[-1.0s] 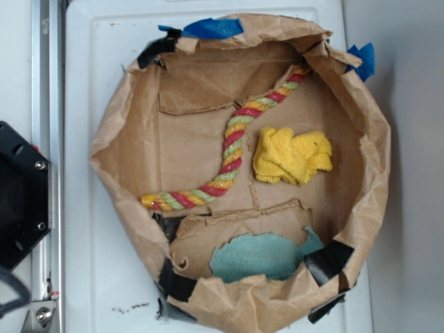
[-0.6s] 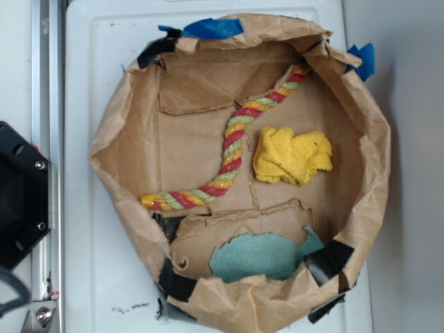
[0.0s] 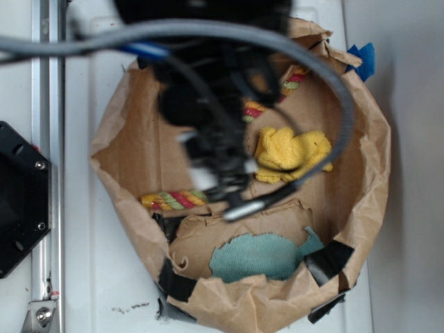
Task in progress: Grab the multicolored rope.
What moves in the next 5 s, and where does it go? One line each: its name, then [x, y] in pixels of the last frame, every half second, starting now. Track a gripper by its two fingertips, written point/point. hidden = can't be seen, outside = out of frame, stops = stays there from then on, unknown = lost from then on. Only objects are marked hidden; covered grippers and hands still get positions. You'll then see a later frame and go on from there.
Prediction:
multicolored rope: [232, 147] [232, 147] [232, 147] [232, 147] [246, 150] [243, 149] [241, 149] [239, 149] [240, 151] [243, 153] [244, 154]
robot's right gripper: [195, 99]/[225, 190] [245, 115]/[277, 195] [228, 120]/[259, 193] [201, 131]/[227, 185] [228, 132]/[249, 178] [228, 144]/[241, 173] [226, 155]/[233, 171] [214, 153]/[234, 189] [207, 161]/[245, 207] [218, 173]/[251, 218] [230, 184]/[250, 214]

